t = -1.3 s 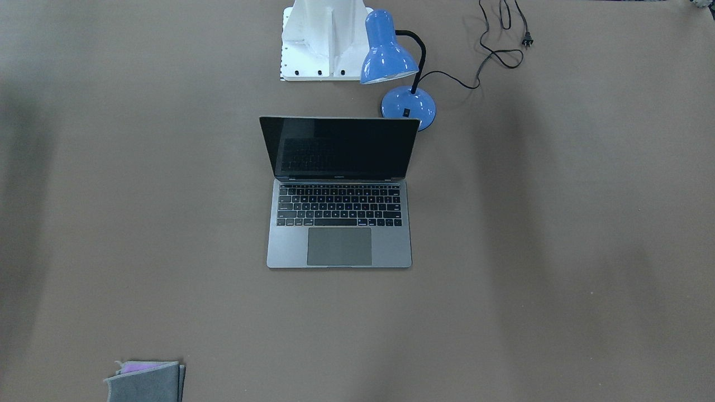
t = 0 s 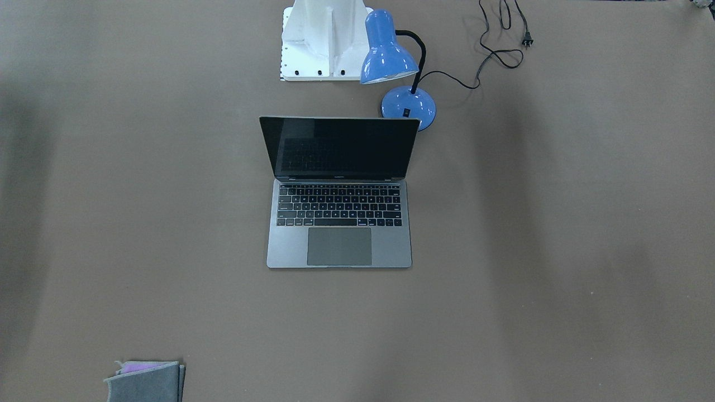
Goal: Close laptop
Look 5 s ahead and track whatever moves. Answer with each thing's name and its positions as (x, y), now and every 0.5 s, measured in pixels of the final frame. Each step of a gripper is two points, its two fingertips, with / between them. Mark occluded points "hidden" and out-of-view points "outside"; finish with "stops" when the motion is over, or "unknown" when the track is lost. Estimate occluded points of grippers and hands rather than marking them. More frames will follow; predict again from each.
robot's left gripper: outside outside outside outside outside outside outside (647, 216)/(619, 215) (530, 199)/(530, 199) (466, 155)/(466, 155) (437, 139)/(437, 139)
robot's right gripper: outside outside outside outside outside outside outside (60, 215)/(26, 225) (108, 193)/(108, 193) (194, 143)/(194, 143) (245, 117)/(245, 117)

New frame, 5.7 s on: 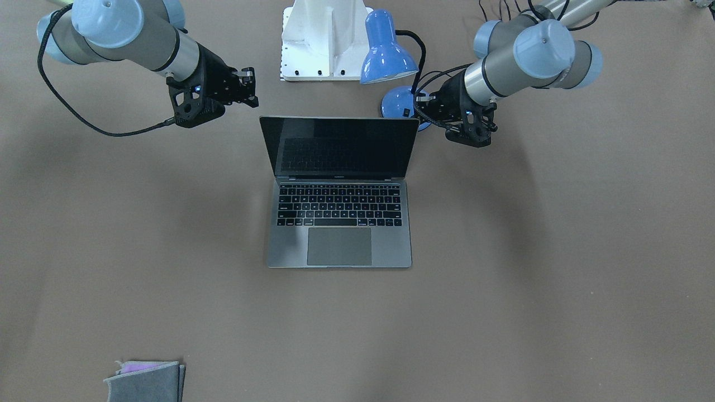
silver laptop: (340, 191) (340, 191) (340, 191) (340, 201) (340, 209) (340, 218) stops
robot's left gripper: (410, 124)/(410, 124) (396, 116)/(396, 116) (391, 116)/(391, 116) (388, 120)/(388, 120) (383, 151)/(383, 151) (400, 194)/(400, 194) (405, 212)/(405, 212) (400, 221)/(400, 221) (386, 246)/(386, 246) stops
robot's right gripper: (260, 103)/(260, 103) (268, 101)/(268, 101) (274, 120)/(274, 120) (277, 137)/(277, 137) (277, 147)/(277, 147) (281, 162)/(281, 162) (286, 206)/(286, 206) (288, 232)/(288, 232) (291, 239)/(291, 239) (294, 248)/(294, 248) (300, 247)/(300, 247)

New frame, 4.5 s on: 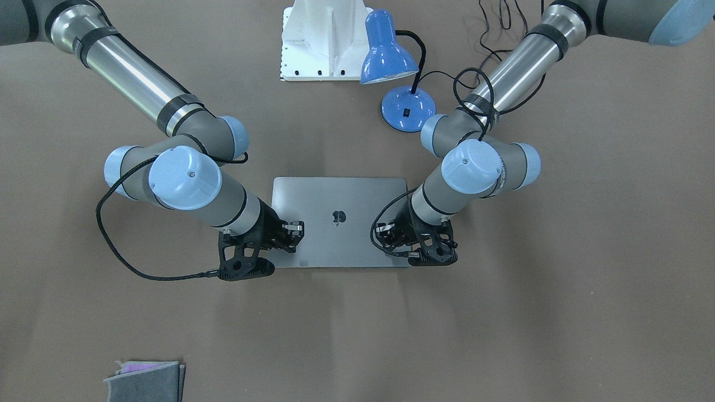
robot's left gripper: (384, 251)/(384, 251) (384, 247)/(384, 247) (424, 246)/(417, 246) (572, 237)/(540, 237) (708, 194)/(670, 191) outside outside outside stops
robot's right gripper: (295, 248)/(295, 248) (300, 247)/(300, 247) (275, 244)/(273, 245) (155, 266)/(122, 276) (55, 242)/(3, 256) outside outside outside stops

